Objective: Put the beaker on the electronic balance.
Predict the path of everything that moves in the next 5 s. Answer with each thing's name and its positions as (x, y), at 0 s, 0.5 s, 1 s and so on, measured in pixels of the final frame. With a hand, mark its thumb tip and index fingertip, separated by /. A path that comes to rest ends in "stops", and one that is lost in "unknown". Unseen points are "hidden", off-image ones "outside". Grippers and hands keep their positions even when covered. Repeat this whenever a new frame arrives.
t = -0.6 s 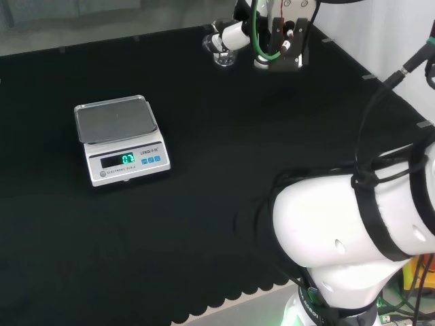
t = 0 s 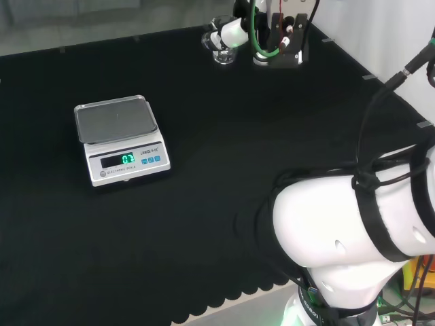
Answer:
clear glass beaker: (223, 40) (206, 44) (188, 48) (173, 53) (154, 53) (130, 58) (116, 74) (118, 85) (117, 94) (115, 103) (115, 106)
robot hand: (205, 42)/(209, 27) (188, 45)/(195, 29) (170, 48)/(181, 31) (157, 53)/(169, 37) (139, 52)/(152, 37) (114, 58)/(127, 43) (100, 73)/(112, 58) (103, 85)/(114, 70) (102, 94)/(113, 79) (100, 104)/(111, 89) (100, 107)/(111, 92)

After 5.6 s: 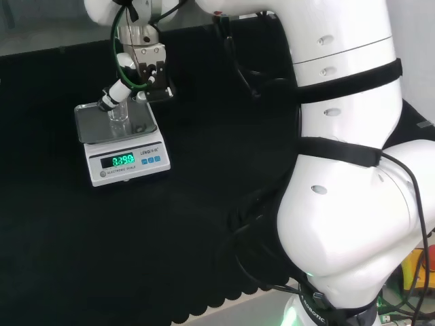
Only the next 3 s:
robot hand: (101, 106)/(113, 90) (109, 96)/(123, 77) (111, 91)/(127, 67) (125, 75)/(139, 50) (162, 30)/(173, 10) outside outside

